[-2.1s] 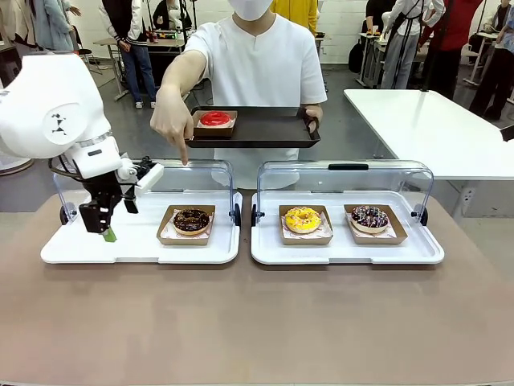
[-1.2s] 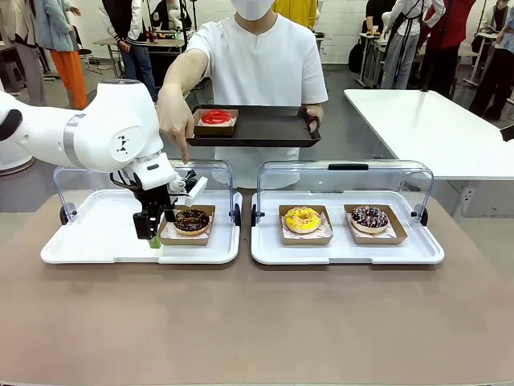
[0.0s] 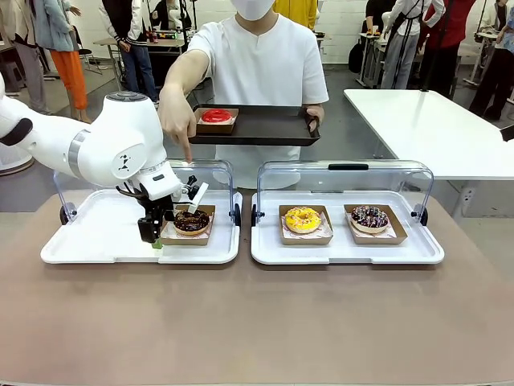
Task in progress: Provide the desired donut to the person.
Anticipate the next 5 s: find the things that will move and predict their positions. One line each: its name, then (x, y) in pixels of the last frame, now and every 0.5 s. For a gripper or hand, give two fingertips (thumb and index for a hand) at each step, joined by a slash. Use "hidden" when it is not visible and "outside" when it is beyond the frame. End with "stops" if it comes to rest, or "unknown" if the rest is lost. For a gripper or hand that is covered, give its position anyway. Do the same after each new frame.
chocolate donut in paper box: (187, 224) (187, 224) (187, 224) (187, 224) (189, 223) (191, 221) (192, 218) (183, 209) (162, 171) stops
red donut in paper box: (216, 121) (216, 121) (216, 121) (216, 121) (215, 121) (215, 121) (215, 121) (212, 127) (212, 124) (209, 121) (203, 130)
black serving tray: (253, 125) (254, 125) (254, 125) (254, 125) (254, 126) (253, 126) (253, 126) (250, 130) (249, 128) (247, 126) (245, 136)
hand on the left: (192, 136)/(190, 162) (192, 137)/(190, 164) (192, 137)/(190, 163) (191, 137)/(189, 163) (190, 131)/(187, 153) (187, 115)/(184, 129) (184, 100)/(181, 105) (189, 110)/(179, 129) (194, 110)/(186, 125) (188, 107)/(181, 121) (181, 115)/(173, 131)
hand on the right: (308, 111)/(311, 130) (308, 111)/(311, 130) (308, 111)/(312, 130) (308, 111)/(312, 130) (309, 111)/(312, 130) (309, 111)/(312, 131) (309, 111)/(313, 131) (308, 114)/(312, 133) (308, 113)/(312, 133) (308, 112)/(311, 131) (309, 119)/(313, 141)
robot's left gripper: (158, 248)/(171, 223) (158, 250)/(170, 225) (159, 255)/(171, 230) (162, 253)/(171, 234) (166, 248)/(169, 242) (167, 243)/(167, 243) (167, 234)/(167, 234) (149, 220)/(150, 220) (124, 185)/(124, 184) (124, 179)/(124, 179) (122, 183)/(122, 182)

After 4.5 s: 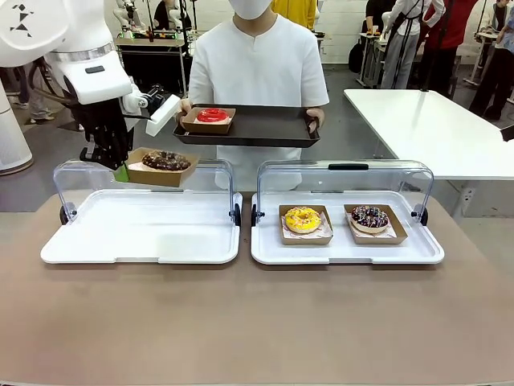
chocolate donut in paper box: (161, 167) (161, 169) (162, 164) (167, 137) (203, 108) (237, 103) (256, 114) (262, 128) (260, 133) stops
red donut in paper box: (209, 121) (203, 130) (197, 137) (197, 136) (195, 135) (194, 135) (194, 135) (193, 133) stops
black serving tray: (247, 126) (245, 136) (242, 143) (241, 143) (239, 142) (239, 142) (239, 142) (238, 140) stops
hand on the left: (188, 107)/(181, 121) (181, 115)/(173, 131) (175, 122)/(166, 139) (173, 121)/(163, 137) (173, 121)/(161, 136) (173, 121)/(160, 135) stops
hand on the right: (308, 112)/(311, 131) (309, 119)/(313, 141) (310, 125)/(314, 149) (309, 124)/(313, 149) (309, 123)/(313, 148) (308, 123)/(313, 147) (308, 122)/(313, 147) (308, 121)/(312, 146) stops
robot's left gripper: (124, 179)/(124, 179) (122, 183)/(122, 182) (122, 182)/(122, 182) (124, 165)/(124, 165) (163, 110)/(164, 109) (220, 113)/(220, 113) (234, 124)/(234, 124) (238, 136)/(238, 136) (235, 144)/(236, 143) (237, 145)/(239, 139) (234, 146)/(240, 129)

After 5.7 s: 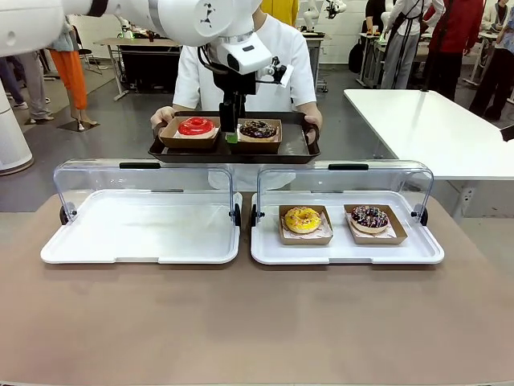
chocolate donut in paper box: (257, 136) (257, 133) (256, 130) (256, 127) (266, 128) (314, 116) (356, 106) (387, 108) (416, 113) (427, 126) (431, 131)
red donut in paper box: (191, 132) (192, 129) (194, 127) (195, 125) (210, 126) (266, 120) (327, 114) (377, 119) (425, 127) (442, 139) (444, 145)
black serving tray: (235, 138) (236, 135) (236, 133) (237, 130) (250, 131) (300, 122) (346, 111) (384, 115) (421, 121) (434, 133) (435, 138)
hand on the left: (170, 119)/(157, 132) (171, 117)/(158, 130) (172, 115)/(160, 128) (173, 113)/(161, 126) (188, 117)/(178, 129) (240, 116)/(240, 127) (303, 114)/(306, 122) (363, 124)/(362, 131) (423, 137)/(414, 142) (444, 148)/(439, 157) (450, 154)/(447, 163)
hand on the right: (305, 118)/(309, 143) (306, 116)/(309, 140) (307, 114)/(309, 138) (308, 113)/(308, 135) (312, 110)/(315, 135) (332, 103)/(343, 116) (345, 93)/(354, 99) (364, 96)/(364, 102) (385, 101)/(374, 111) (398, 114)/(389, 120) (403, 118)/(393, 123)
robot's left gripper: (233, 142)/(241, 118) (197, 130)/(210, 104) (147, 157)/(165, 125) (130, 166)/(149, 132) (132, 165)/(151, 131) (132, 164)/(151, 131) (132, 164)/(151, 131) (92, 151)/(105, 122) (27, 155)/(45, 129) (25, 166)/(42, 142) (10, 168)/(30, 149)

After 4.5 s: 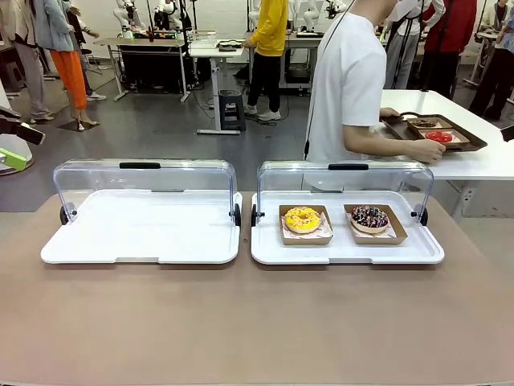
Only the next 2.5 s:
robot's left gripper: (25, 166)/(42, 142) (10, 168)/(30, 149) outside/(7, 148) stops

